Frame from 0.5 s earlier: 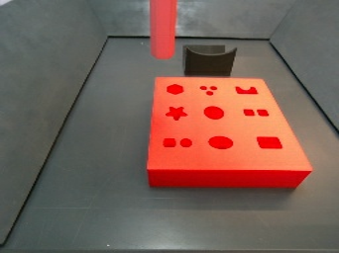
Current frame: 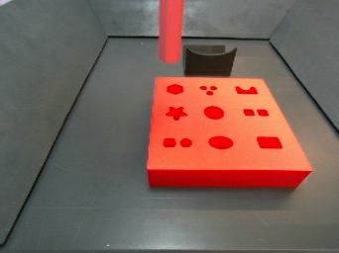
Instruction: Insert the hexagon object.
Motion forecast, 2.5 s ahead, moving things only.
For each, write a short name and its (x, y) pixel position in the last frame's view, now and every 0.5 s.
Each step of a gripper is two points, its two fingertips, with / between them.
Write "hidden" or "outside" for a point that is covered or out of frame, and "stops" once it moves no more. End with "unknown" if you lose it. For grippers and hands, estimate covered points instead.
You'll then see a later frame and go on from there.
red hexagonal peg: (172, 9) (183, 14) (183, 25) (184, 37) (179, 47) (175, 52)
gripper: outside outside outside (196, 6)/(175, 10) (190, 24)/(169, 27) (185, 33)/(164, 37)

